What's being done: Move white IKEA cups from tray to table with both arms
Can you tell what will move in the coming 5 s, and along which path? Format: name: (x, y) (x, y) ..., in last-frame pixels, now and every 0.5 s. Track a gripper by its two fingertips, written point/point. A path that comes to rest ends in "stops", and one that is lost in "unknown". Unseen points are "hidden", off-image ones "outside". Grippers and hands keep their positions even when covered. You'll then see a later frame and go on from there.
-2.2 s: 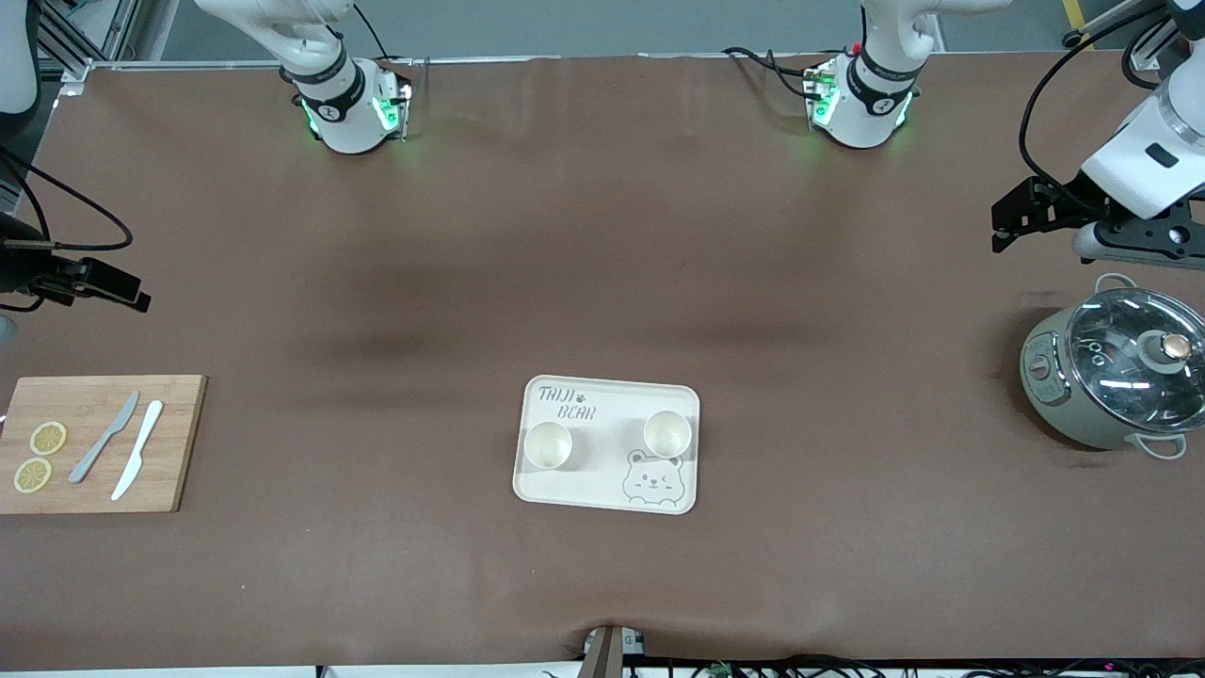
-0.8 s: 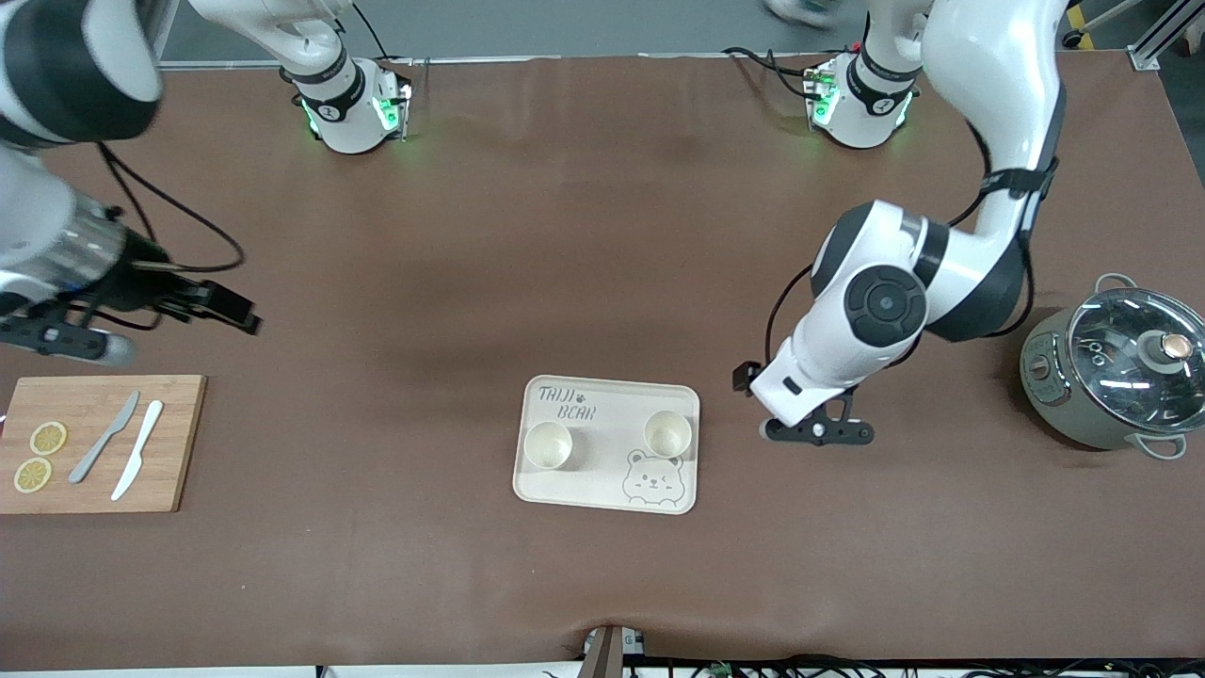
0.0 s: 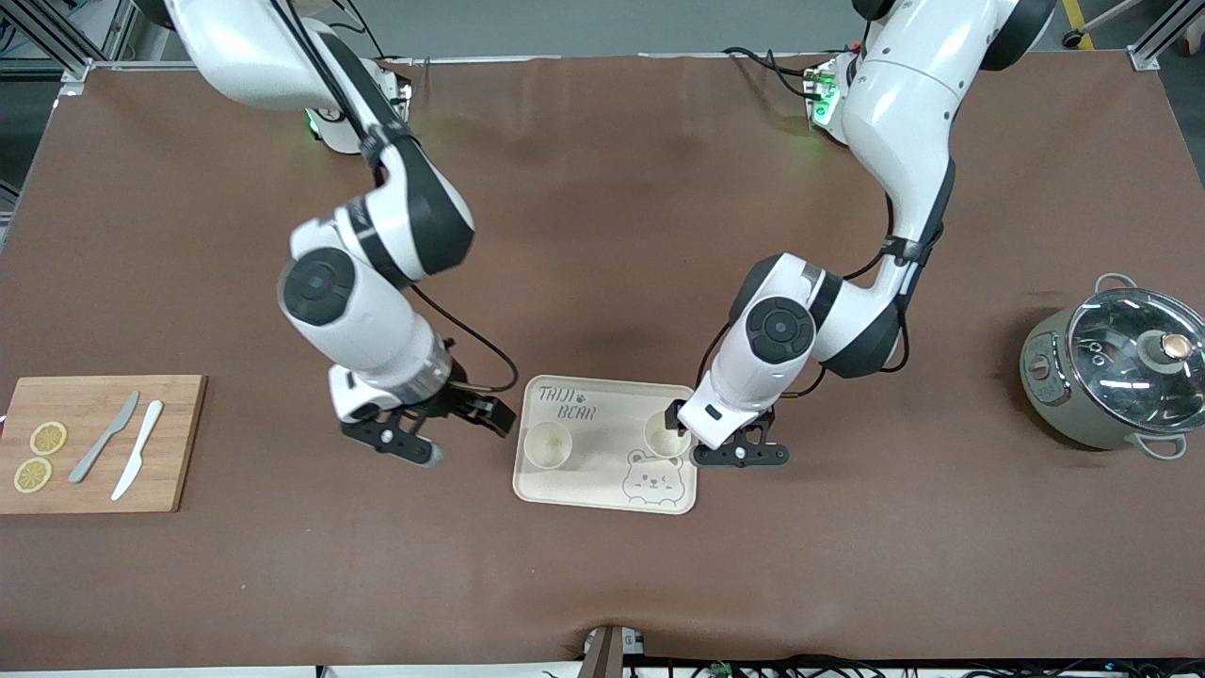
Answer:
white cup: (548, 444) (548, 444) (548, 444) (548, 444) (548, 445) (546, 445) (544, 446) (534, 448) (497, 454) (349, 425) (255, 424)
white cup: (666, 433) (666, 433) (666, 433) (666, 433) (666, 433) (666, 433) (666, 433) (679, 431) (739, 421) (812, 406) (809, 401)
robot's left gripper: (681, 430)/(736, 430) (673, 439)/(728, 439) (668, 441)/(722, 441) (664, 444)/(717, 445) (661, 441)/(714, 443) (660, 441)/(712, 440) (666, 442)/(698, 439) (684, 445)/(686, 445) (756, 428)/(758, 428) (829, 414)/(831, 415) (823, 411)/(825, 411)
robot's right gripper: (449, 410)/(504, 428) (477, 422)/(530, 438) (479, 427)/(531, 441) (493, 431)/(543, 445) (500, 432)/(549, 446) (506, 432)/(553, 447) (522, 441)/(535, 446) (527, 445)/(529, 446) (485, 449)/(487, 450) (329, 421)/(332, 422) (233, 431)/(236, 430)

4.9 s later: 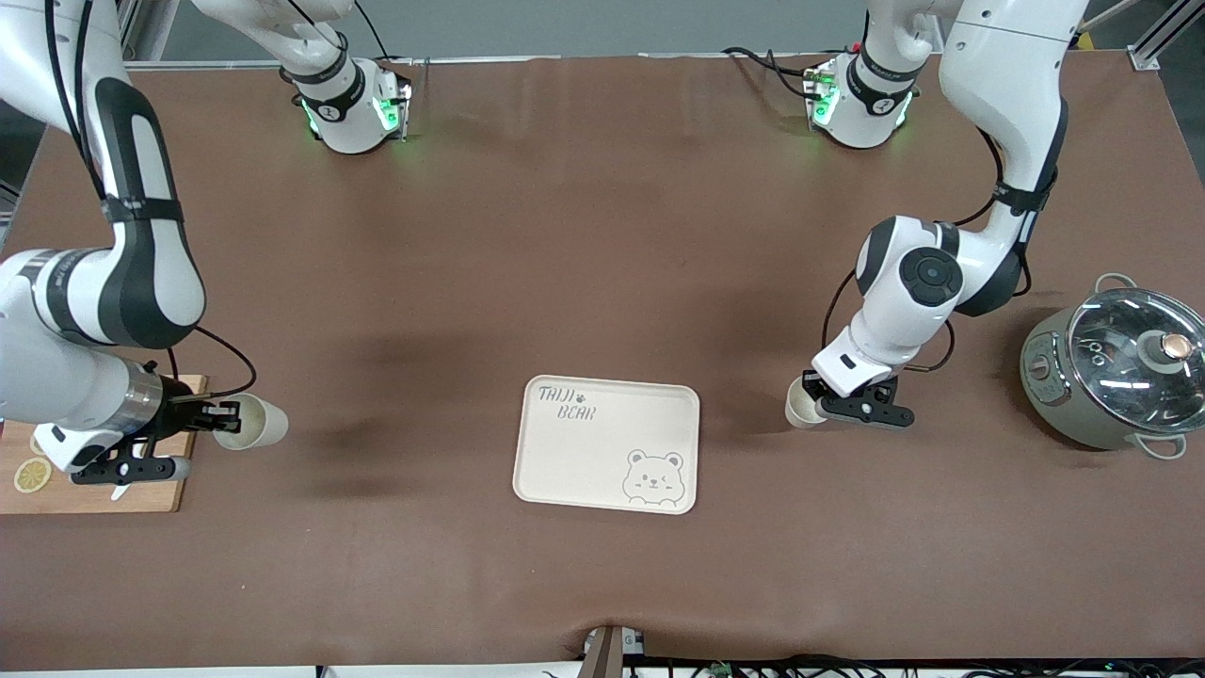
white cup: (252, 424) (274, 430) (283, 435) (293, 440) stops
robot's left gripper: (824, 411)/(826, 411) (819, 410)/(821, 410) (815, 410)/(817, 410) (803, 410)/(820, 413) (791, 407)/(842, 415) (812, 387)/(868, 394) (819, 380)/(876, 388) (855, 360)/(920, 368) (916, 319)/(991, 325) (1002, 285)/(1081, 290) (1000, 285)/(1079, 289)
robot's right gripper: (234, 428)/(236, 428) (256, 437)/(258, 437) (264, 443)/(267, 442) (277, 447)/(279, 447) (268, 450)/(288, 448) (171, 417)/(229, 409) (52, 261)/(127, 259) (67, 223)/(140, 221) (62, 225)/(137, 223) (48, 223)/(126, 221) (46, 223)/(124, 221)

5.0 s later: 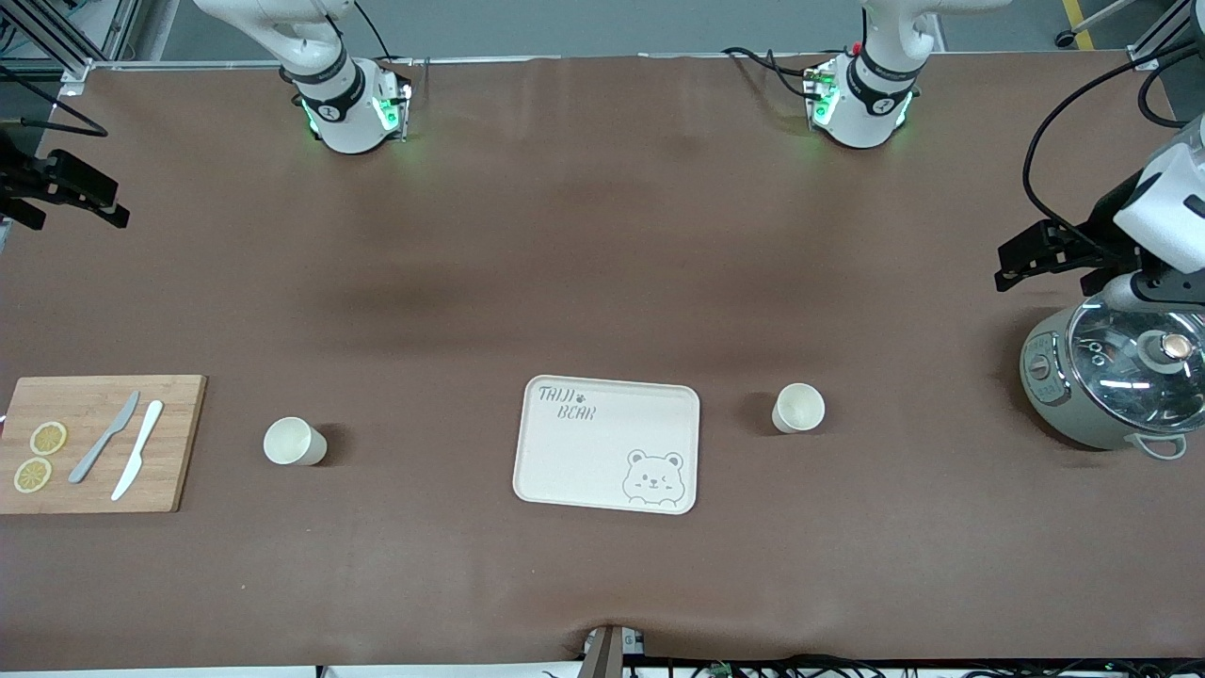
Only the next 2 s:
robot's left gripper: (1000, 285)/(1079, 289) (1003, 307)/(1080, 310) (966, 300)/(1046, 310) stops

